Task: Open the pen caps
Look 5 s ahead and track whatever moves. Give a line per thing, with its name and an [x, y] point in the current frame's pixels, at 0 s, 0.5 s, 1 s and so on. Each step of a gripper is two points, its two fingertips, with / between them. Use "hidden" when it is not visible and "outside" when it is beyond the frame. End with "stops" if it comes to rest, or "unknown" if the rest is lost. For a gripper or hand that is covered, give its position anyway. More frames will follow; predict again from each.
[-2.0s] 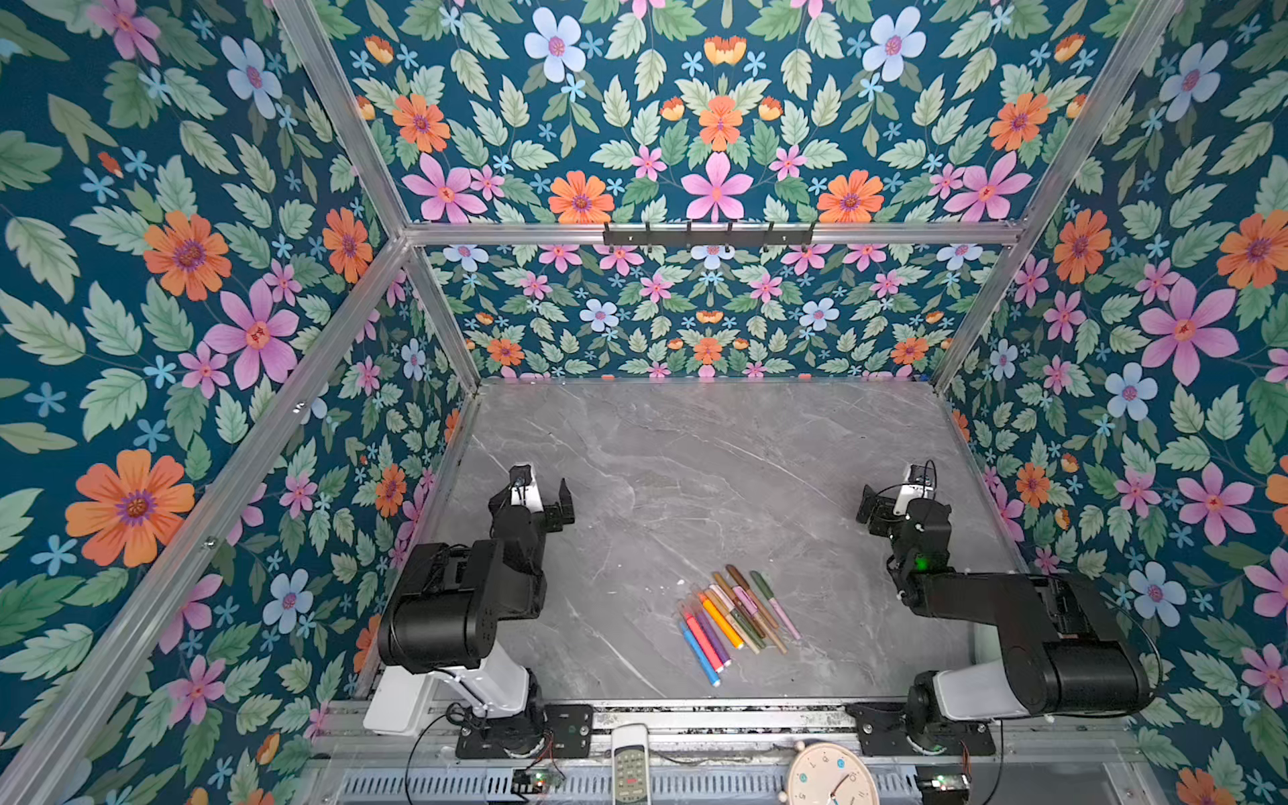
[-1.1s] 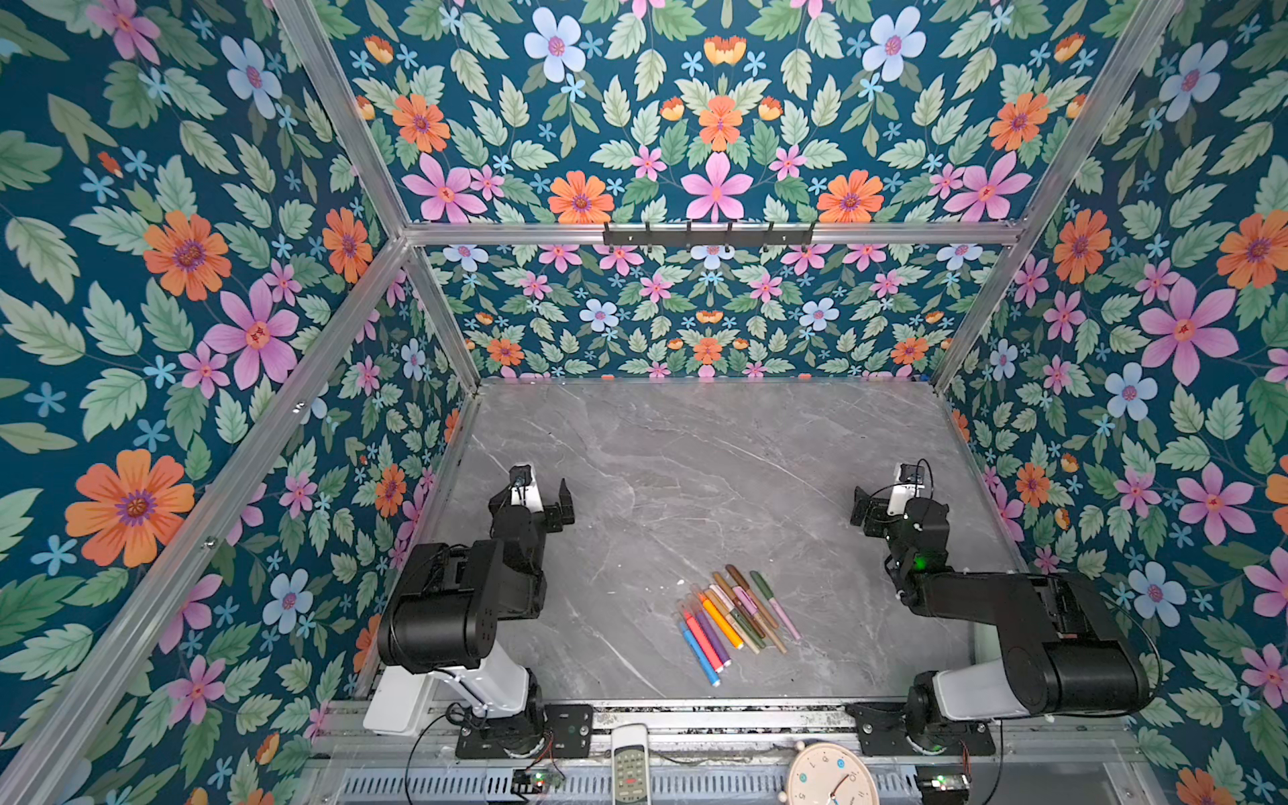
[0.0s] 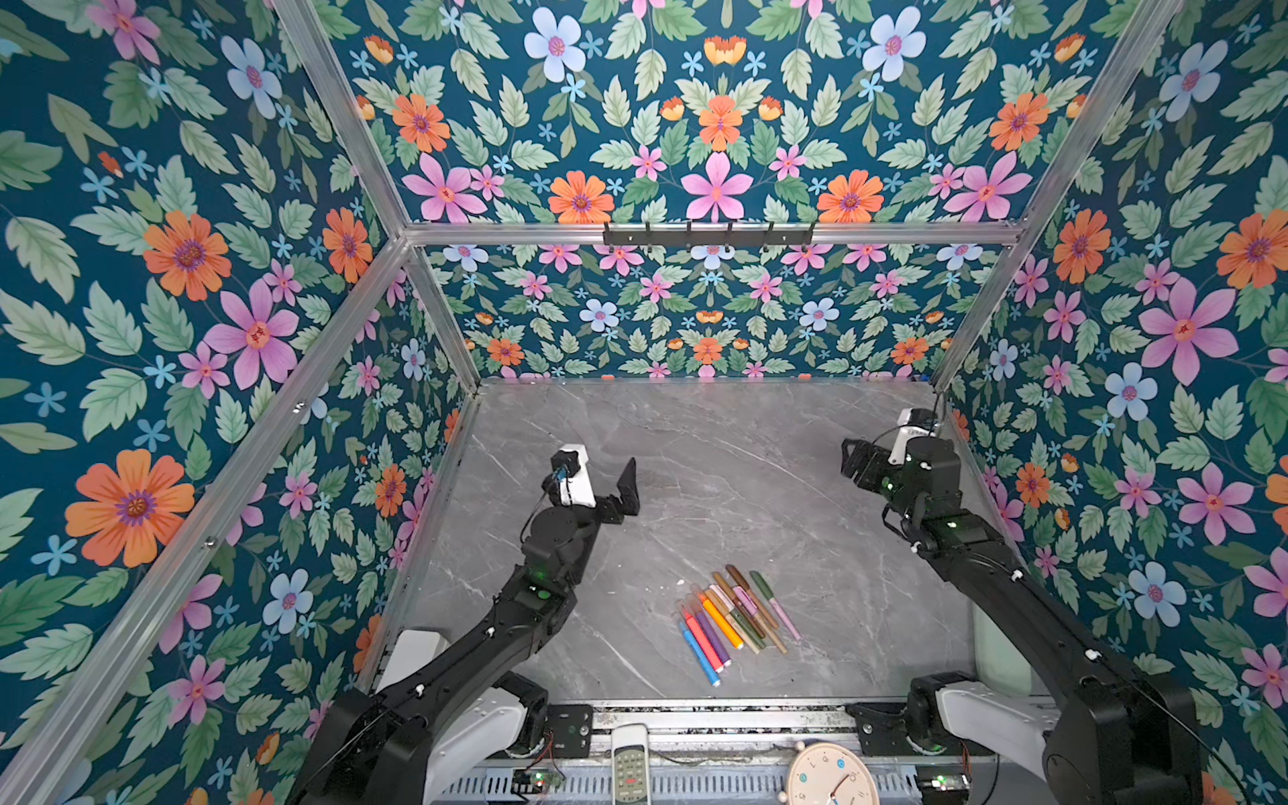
light pink pen body: [779, 610] [779, 610] [779, 610] [779, 610] hidden hidden [735, 557] [735, 550] [735, 544] [741, 544] [771, 567]
green pen cap: [761, 584] [761, 584] [761, 584] [762, 583] [762, 573] [747, 538] [726, 529] [723, 520] [724, 514] [724, 509] hidden
robot's left gripper: [577, 457]/[628, 459] [596, 498]/[643, 497] [594, 507]/[641, 505] [593, 505]/[640, 503] [598, 500]/[644, 498] [656, 503]/[685, 498] [710, 519]/[727, 510] [721, 516]/[730, 510] [731, 511]/[733, 509] [716, 476]/[718, 474] [687, 461]/[691, 460]
robot's right gripper: [845, 441]/[884, 455] [778, 598]/[802, 594] [788, 631]/[805, 628] [790, 629]/[804, 626] [789, 622]/[794, 620] [757, 582]/[761, 580] [738, 572]/[741, 571] [736, 563]/[739, 561] [728, 555]/[744, 550] [731, 559]/[735, 558] [763, 579]/[767, 579]

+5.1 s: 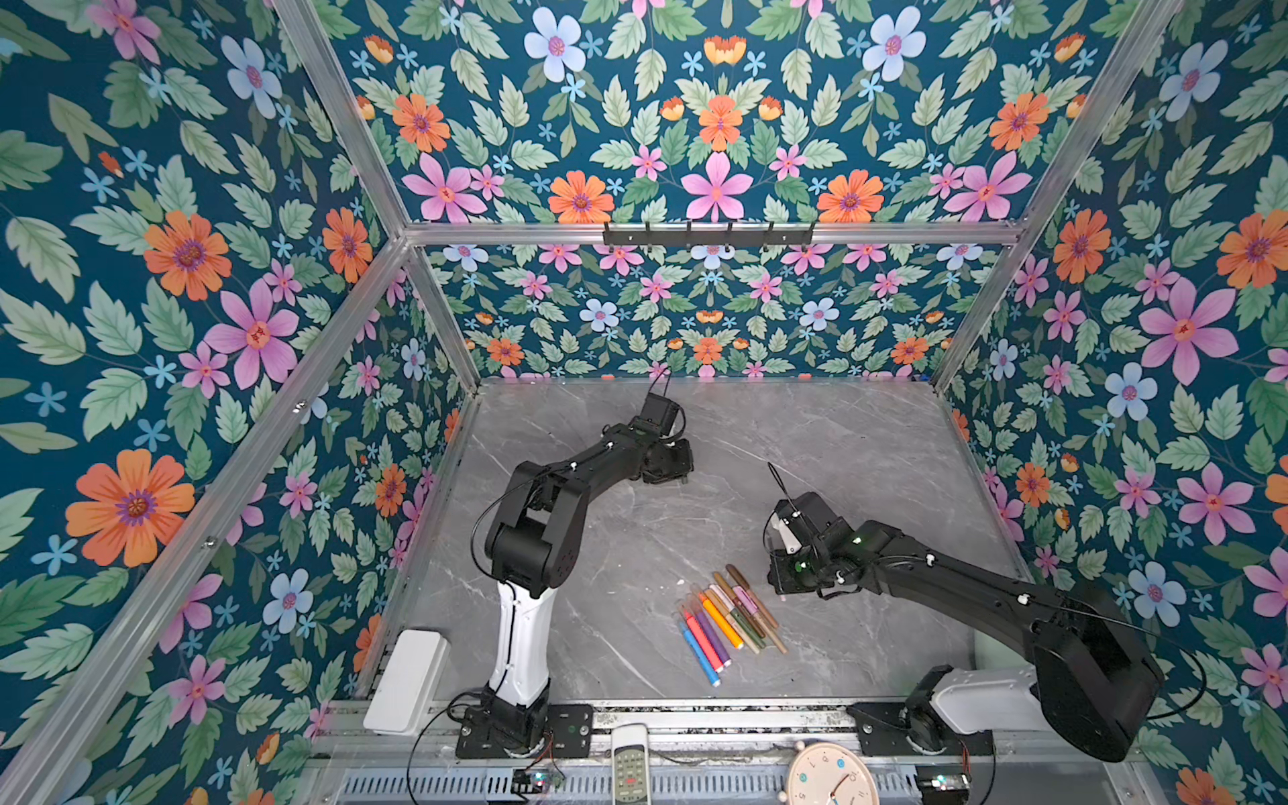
light pink pen body: [775, 570] [782, 570] [787, 558] [759, 490] [750, 485] stops
brown pen body: [759, 608] [759, 608] [759, 608] [759, 608] [759, 608] [759, 608] [759, 608] [759, 608] [759, 608] hidden [755, 549]
brown pen cap: [737, 578] [737, 578] [737, 578] [737, 578] [737, 578] [737, 578] [737, 578] [737, 578] [737, 578] [744, 571] [745, 543]
robot's left gripper: [685, 471]/[689, 470] [670, 491]/[678, 491] [666, 477]/[684, 476] [627, 463]/[646, 458] [618, 482]/[637, 476] [617, 486]/[635, 479] [617, 490]/[634, 483] [623, 476]/[639, 469] [626, 473]/[641, 465] [626, 472]/[641, 465] [658, 487]/[673, 480]
robot's right gripper: [769, 580]/[773, 579] [779, 577]/[783, 577] [778, 569]/[782, 569] [756, 501]/[761, 502] [749, 492]/[753, 493] [741, 491]/[753, 492] [742, 503]/[760, 503] [766, 612]/[780, 608] [761, 618]/[771, 616] [761, 612]/[770, 611] [762, 575]/[768, 574]

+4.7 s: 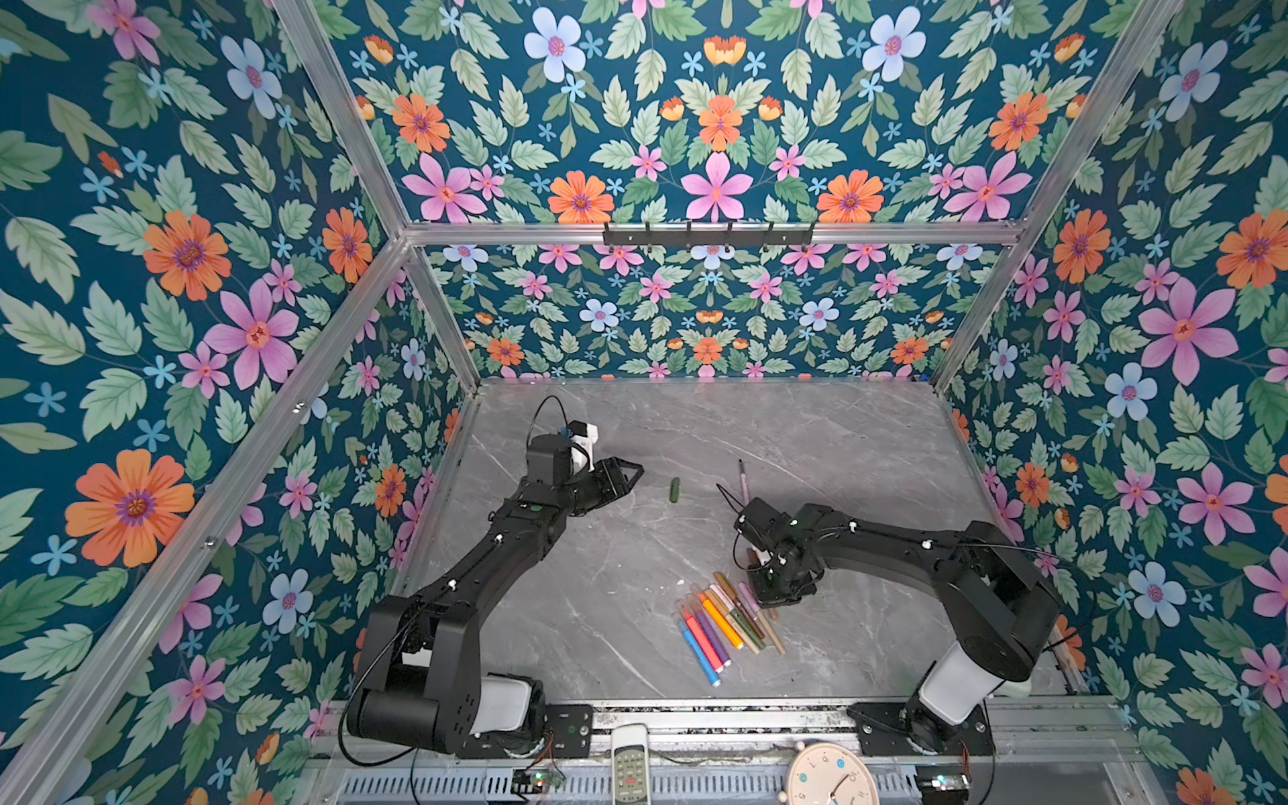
brown pen body: hidden [755, 549] [747, 544] [741, 539] [742, 535] [744, 544] [762, 546] [788, 530] [802, 532] stops
brown pen cap: [751, 566] [741, 523] [736, 518] [733, 512] [735, 505] [720, 491] [698, 471] hidden hidden [656, 489] [664, 491]
robot's left gripper: [629, 477]/[644, 470] [689, 496]/[703, 490] [718, 510]/[729, 502] [733, 510]/[738, 504] [739, 502]/[740, 500] [728, 495]/[729, 493] [689, 466]/[692, 464] [657, 486]/[661, 485] [657, 484]/[661, 484] [661, 488]/[665, 487] [660, 487]/[673, 484]
robot's right gripper: [765, 603]/[772, 602] [755, 564]/[761, 563] [744, 553]/[750, 553] [739, 548]/[744, 548] [730, 535]/[743, 534] [725, 536]/[729, 536] [749, 553]/[753, 553] [778, 528]/[782, 528] [799, 530]/[802, 530] stops

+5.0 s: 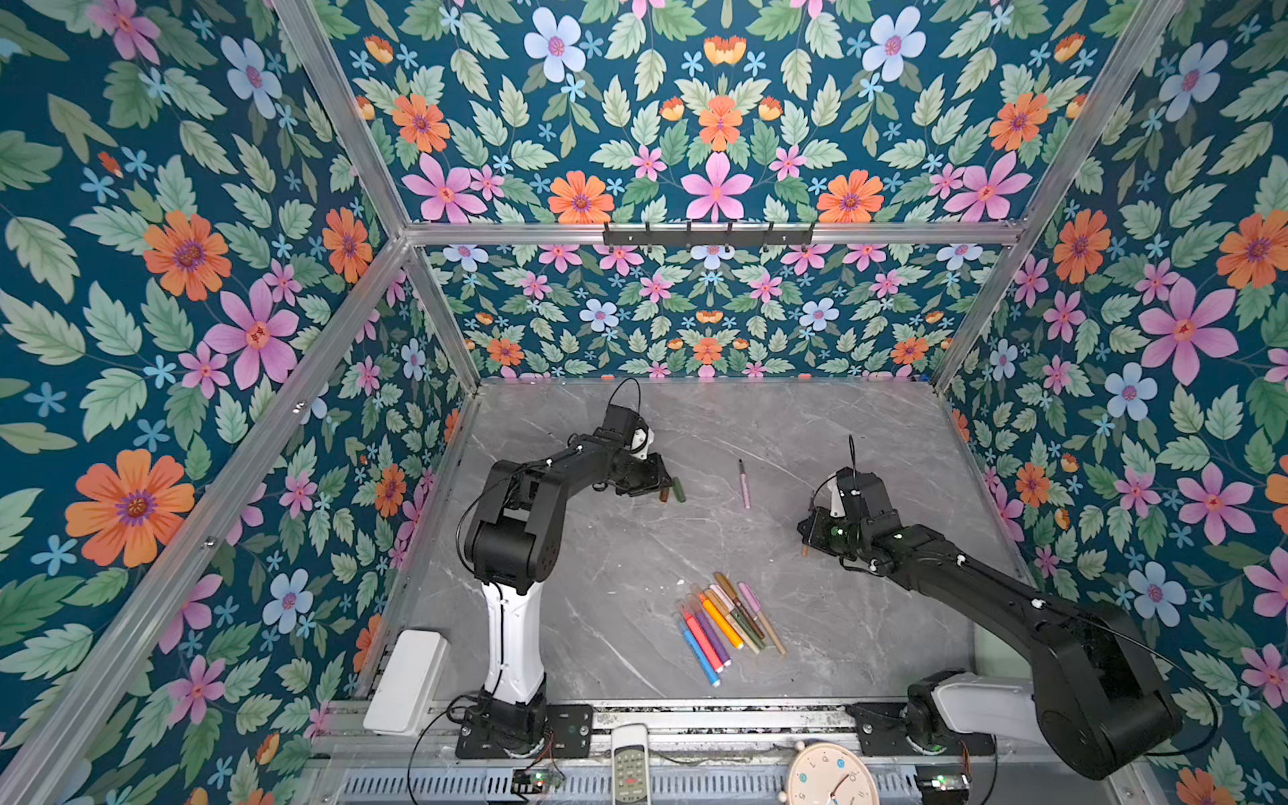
brown pen body: [807, 529] [803, 528] [800, 526] [786, 511] [767, 491] [760, 484] [762, 485] [746, 483] [732, 485] stops
robot's left gripper: [660, 487]/[673, 484] [664, 488]/[677, 484] [668, 488]/[680, 485] [668, 481]/[681, 477] [643, 510]/[656, 508] [639, 502]/[651, 500] stops
robot's right gripper: [799, 527]/[803, 528] [797, 527]/[800, 528] [796, 527]/[800, 529] [790, 519]/[794, 521] [758, 494]/[761, 495] [755, 485]/[758, 487] [760, 486]/[763, 487] [754, 483]/[765, 488] [754, 483]/[765, 488] [759, 488]/[769, 492] [768, 590]/[781, 590]

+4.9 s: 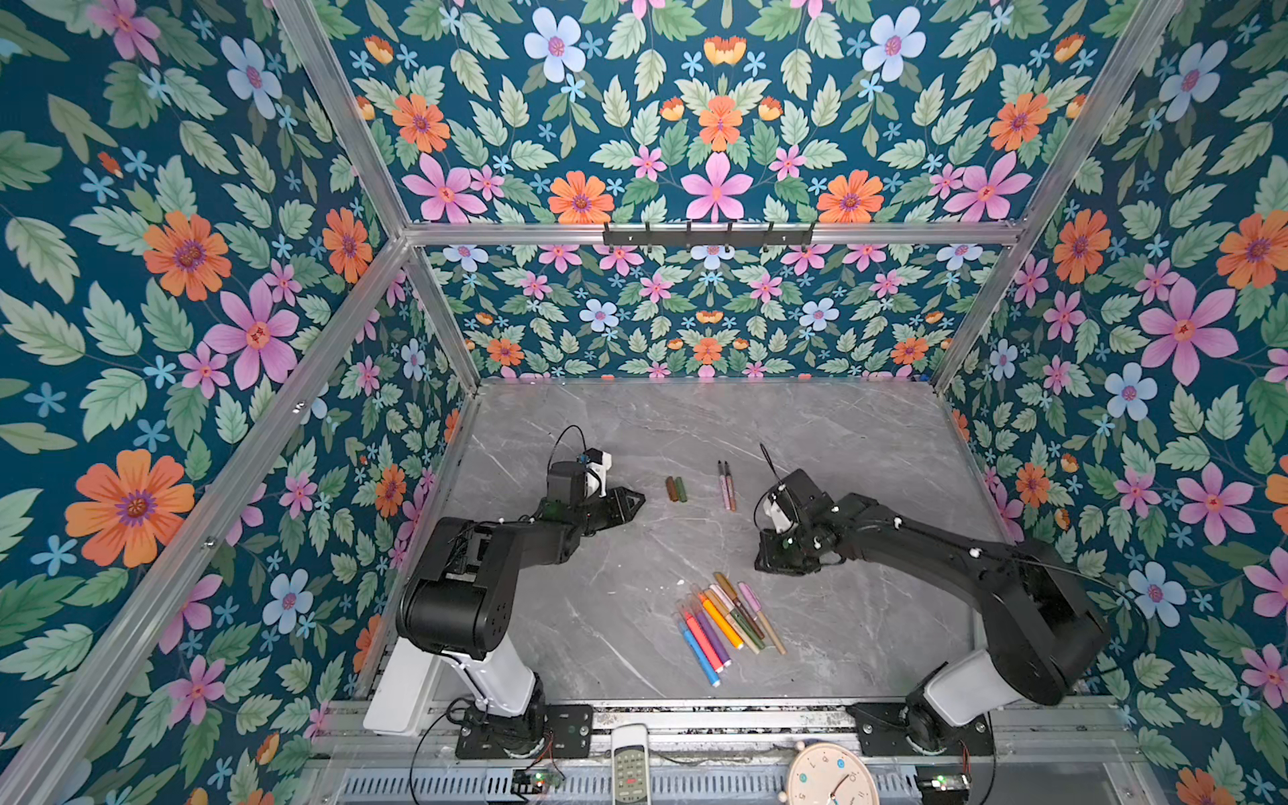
tan pen body: [765, 624] [765, 624] [768, 617] [774, 603] [779, 568] [781, 529] [777, 527] [751, 517] [746, 520] stops
pink pen cap: [747, 598] [747, 598] hidden hidden hidden hidden hidden [745, 489] [741, 491] stops
robot's left gripper: [633, 501]/[643, 498] [632, 502]/[642, 498] [630, 502]/[640, 499] [630, 501]/[640, 498] [630, 501]/[639, 498] [630, 501]/[639, 497] [633, 497]/[645, 494] [713, 508]/[725, 504] [731, 500]/[741, 495] stops
robot's right gripper: [757, 565]/[769, 566] [764, 620]/[775, 619] [761, 624]/[770, 623] [760, 610]/[769, 608] [776, 539]/[784, 540] [781, 540]/[793, 540] [788, 548]/[792, 549] [753, 541]/[756, 542] [741, 544]/[744, 545] [738, 546]/[741, 546] [733, 533]/[744, 534]

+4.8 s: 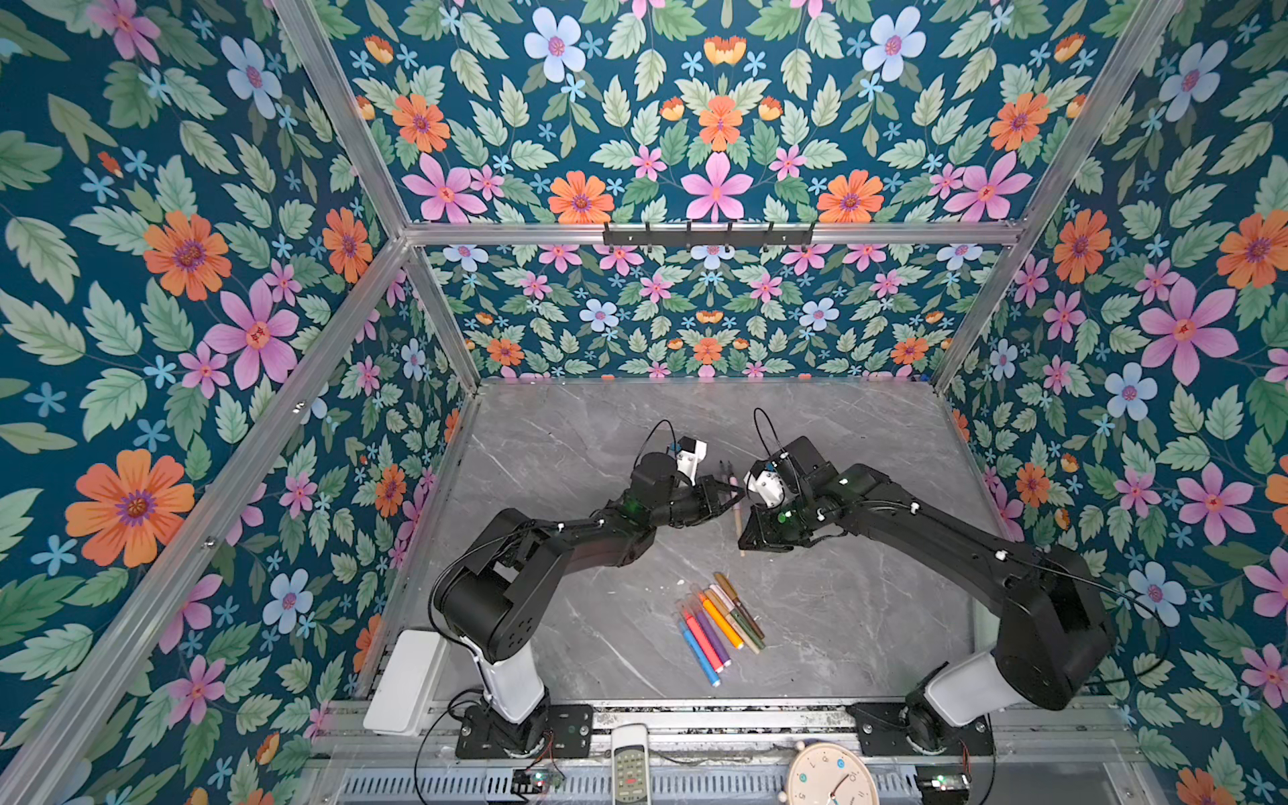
tan pen body: [739, 523] [739, 523] [739, 523] [740, 522] [739, 519] [747, 541] [760, 559] [772, 562] stops
pink pen cap: [735, 493] [734, 492] [733, 491] [734, 488] [735, 482] [704, 463] hidden hidden [663, 492] stops
robot's left gripper: [740, 494]/[742, 492] [740, 492]/[742, 490] [740, 489]/[742, 488] [740, 489]/[742, 488] [743, 484]/[745, 482] [705, 442]/[707, 440] [672, 477]/[674, 475] [662, 494]/[665, 492] [658, 494]/[668, 489] [651, 500]/[661, 496] [639, 526]/[648, 523]
robot's right gripper: [739, 544]/[746, 544] [728, 527]/[737, 528] [740, 519]/[749, 520] [737, 520]/[745, 522] [734, 522]/[738, 523] [738, 566]/[742, 566] [756, 557]/[760, 558] [769, 569]/[773, 570] stops

